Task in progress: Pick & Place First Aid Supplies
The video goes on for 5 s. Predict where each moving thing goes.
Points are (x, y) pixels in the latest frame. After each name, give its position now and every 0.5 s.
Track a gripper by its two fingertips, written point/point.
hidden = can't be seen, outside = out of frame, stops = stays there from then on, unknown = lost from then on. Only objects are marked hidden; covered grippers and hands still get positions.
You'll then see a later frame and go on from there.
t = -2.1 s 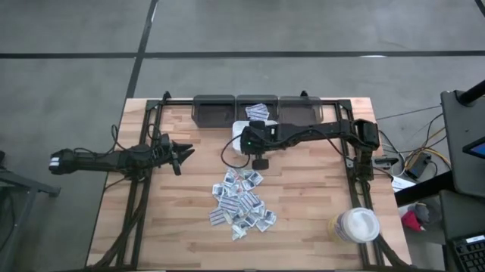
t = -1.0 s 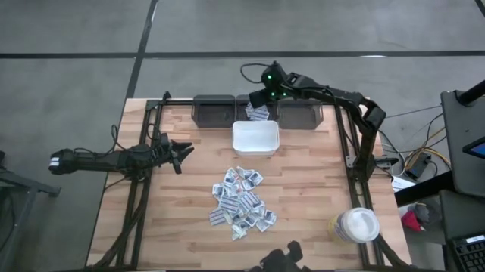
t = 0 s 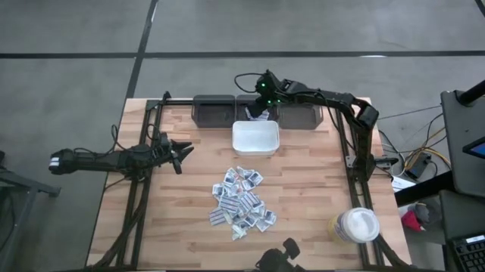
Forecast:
robot's right gripper: (256, 105)/(258, 103) (253, 124)/(256, 121) (252, 181)/(251, 176) (253, 198)/(251, 193) (256, 205)/(253, 199) (254, 206)/(252, 201) (253, 203)/(253, 201) (251, 199)/(251, 199) (248, 203)/(247, 200) (247, 196)/(248, 190) (249, 197)/(251, 193)

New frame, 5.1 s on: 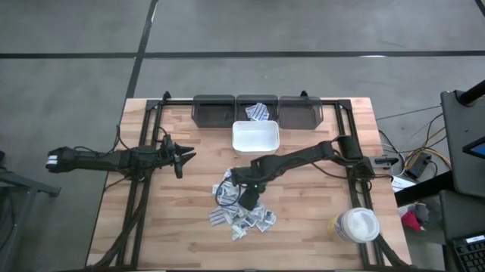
robot's right gripper: (251, 197)/(253, 193) (250, 196)/(253, 192) (251, 195)/(255, 191) (256, 192)/(259, 190) (263, 190)/(265, 188) (258, 189)/(261, 186) (253, 190)/(256, 187) (254, 191)/(257, 189) (259, 190)/(261, 188) (261, 188)/(261, 188) (255, 186)/(255, 186)

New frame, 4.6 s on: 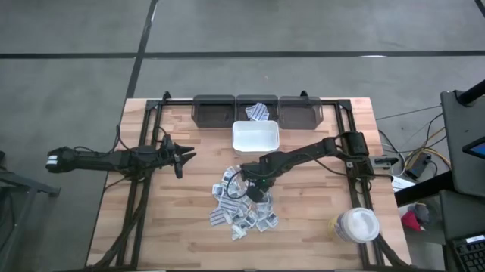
blue and white wrapped bandage: (246, 187) (242, 181) (233, 171) (228, 116) (255, 92) (258, 99) (256, 108) (255, 111) (255, 111) hidden (255, 111)
robot's right gripper: (261, 188)/(261, 188) (253, 185)/(254, 185) (235, 177)/(235, 177) (237, 114)/(237, 114) (261, 94)/(261, 94) (261, 104)/(262, 104) (261, 106)/(261, 106) (259, 104)/(259, 104) (259, 108)/(262, 106) (254, 132)/(257, 129) (248, 168)/(249, 164)

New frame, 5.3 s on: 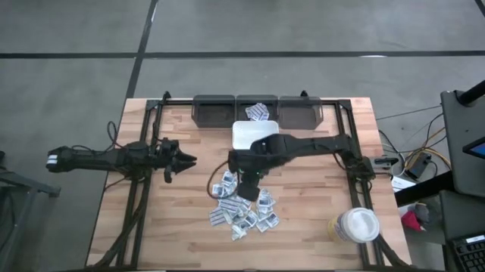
robot's left gripper: (197, 160)/(197, 164) (196, 165)/(196, 170) (212, 172)/(213, 178) (223, 188)/(225, 194) (217, 200)/(219, 205) (216, 201)/(219, 207) (211, 203)/(215, 208) (214, 206)/(216, 212) (216, 209)/(218, 215) (213, 211)/(213, 213) (209, 216)/(209, 216)
robot's right gripper: (247, 178)/(248, 174) (258, 178)/(258, 176) (278, 171)/(278, 171) (302, 166)/(301, 165) (312, 168)/(312, 168) (309, 172)/(309, 172) (309, 158)/(309, 157) stops

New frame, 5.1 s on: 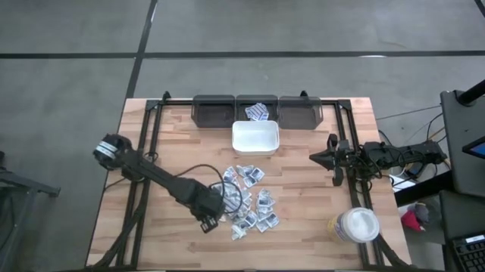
blue and white wrapped bandage: hidden (227, 196) (251, 125) (259, 103) (257, 108) (255, 110) stops
robot's left gripper: (207, 217)/(207, 217) (236, 175)/(236, 175) (244, 116)/(244, 116) (253, 95)/(253, 95) (259, 96)/(259, 96) (251, 103)/(251, 103) (250, 102)/(250, 103) (239, 97)/(242, 103) (225, 118)/(229, 124) (219, 170)/(220, 179) (231, 190)/(230, 198)

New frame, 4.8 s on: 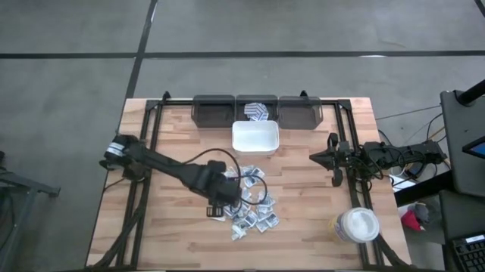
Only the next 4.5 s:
robot's left gripper: (224, 187)/(224, 195) (232, 194)/(230, 202) (231, 192)/(230, 200) (230, 193)/(228, 200) (229, 195)/(227, 201) (228, 198)/(228, 199) (229, 194)/(229, 194) (235, 196)/(235, 196) (235, 205)/(236, 208) (239, 201)/(243, 205)

